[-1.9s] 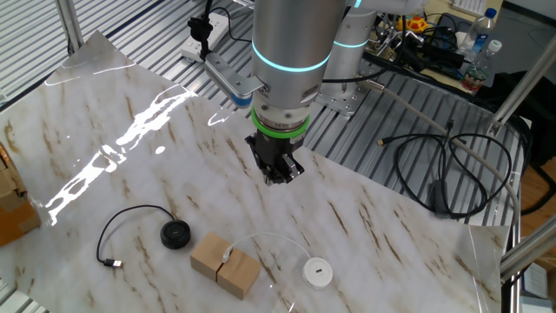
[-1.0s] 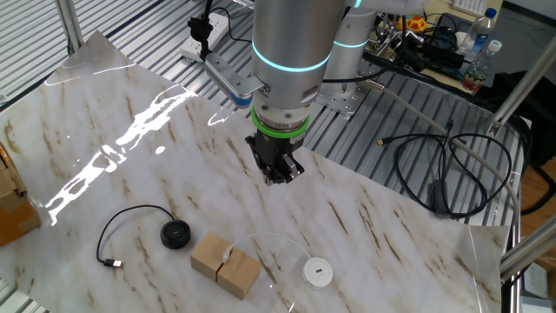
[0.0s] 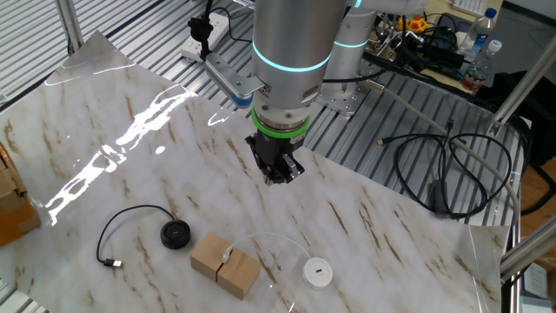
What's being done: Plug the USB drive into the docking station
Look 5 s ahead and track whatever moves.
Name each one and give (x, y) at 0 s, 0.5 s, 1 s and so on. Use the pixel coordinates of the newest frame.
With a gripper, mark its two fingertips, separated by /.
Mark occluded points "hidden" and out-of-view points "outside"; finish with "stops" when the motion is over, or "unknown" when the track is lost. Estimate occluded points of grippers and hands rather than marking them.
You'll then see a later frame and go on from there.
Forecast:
black robot gripper: (267, 182)/(270, 184) (267, 182)/(270, 184) (267, 182)/(270, 184) (267, 182)/(270, 184) (267, 182)/(270, 184) (267, 182)/(270, 184) (267, 182)/(270, 184) (267, 182)/(270, 184) (266, 182)/(270, 184) (262, 180)/(265, 183) (248, 175)/(252, 178)

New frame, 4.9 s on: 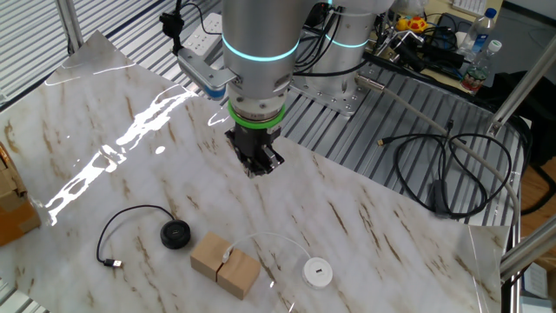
black robot gripper: (248, 175)/(252, 177) (248, 176)/(251, 178) (246, 177)/(250, 180) (246, 178)/(250, 181) (247, 180)/(250, 182) (248, 181)/(251, 183) (248, 182)/(251, 184) (248, 183)/(251, 186) (242, 179)/(255, 187) (241, 192)/(253, 202) (239, 200)/(251, 209)

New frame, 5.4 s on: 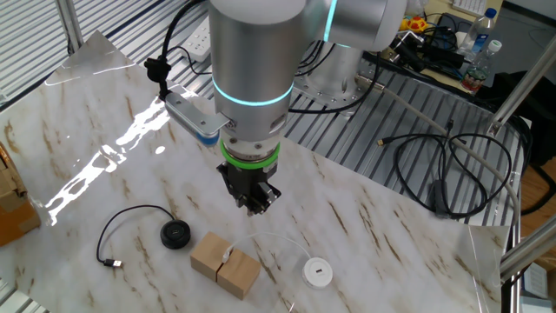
black robot gripper: (238, 206)/(250, 215) (230, 227)/(242, 235) (223, 241)/(235, 250) (219, 252)/(231, 260) (217, 254)/(229, 262) (216, 256)/(228, 263) (217, 256)/(229, 263) (217, 256)/(229, 263) (217, 257)/(229, 265) (221, 259)/(226, 263) (220, 254)/(225, 257)

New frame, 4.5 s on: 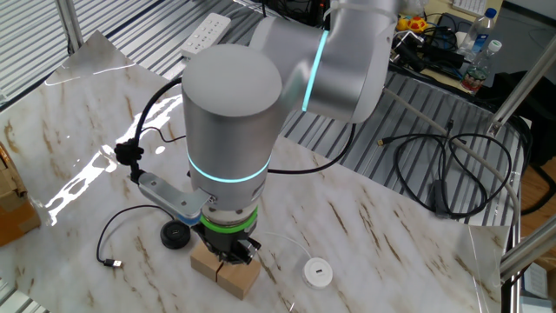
white round USB hub with cable: (308, 265) (307, 264) (302, 260) (295, 253) (284, 247) (279, 246) (277, 246) (276, 246) (271, 246) stops
black robot gripper: (221, 259)/(226, 263) (220, 254)/(225, 257) (218, 239)/(223, 242) (215, 223)/(220, 226) (204, 217)/(209, 221) (195, 217)/(200, 221) (193, 218)/(197, 222) (188, 216)/(190, 221) (178, 218)/(180, 222) (174, 220)/(175, 224) (174, 223)/(175, 227)

